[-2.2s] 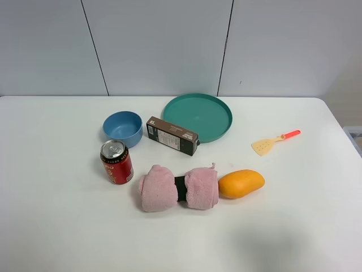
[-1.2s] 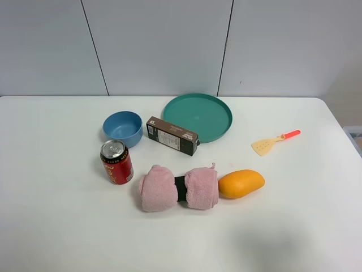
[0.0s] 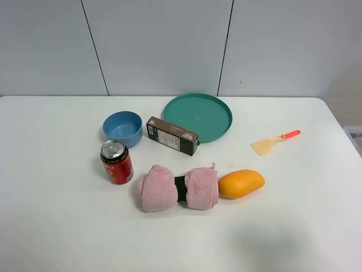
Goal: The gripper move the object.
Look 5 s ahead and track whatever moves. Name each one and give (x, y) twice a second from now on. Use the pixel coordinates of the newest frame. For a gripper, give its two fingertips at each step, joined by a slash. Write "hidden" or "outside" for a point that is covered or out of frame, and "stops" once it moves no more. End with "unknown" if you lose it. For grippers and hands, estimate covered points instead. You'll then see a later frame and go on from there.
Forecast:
black robot gripper: outside outside outside (57, 115)/(59, 106) (92, 123)/(94, 115) (107, 138)/(99, 135) (123, 154)/(103, 155) (130, 160)/(106, 163) (130, 164)/(108, 166) (127, 171)/(108, 170) (123, 170)/(103, 168)

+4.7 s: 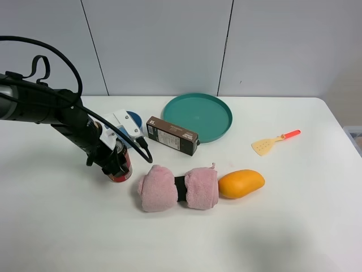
red drink can: (117, 160) (114, 154) (134, 97) (155, 43) (188, 75) (188, 103) (189, 112) (196, 112) (200, 111) stops
black robot gripper: (125, 173)/(106, 171) (122, 166)/(102, 164) (145, 109)/(122, 105) (167, 56)/(143, 51) (197, 86)/(180, 84) (197, 113)/(182, 112) (197, 124)/(183, 122) (201, 123)/(186, 120) (193, 102)/(177, 97) (166, 51)/(147, 48) (144, 8)/(122, 6)

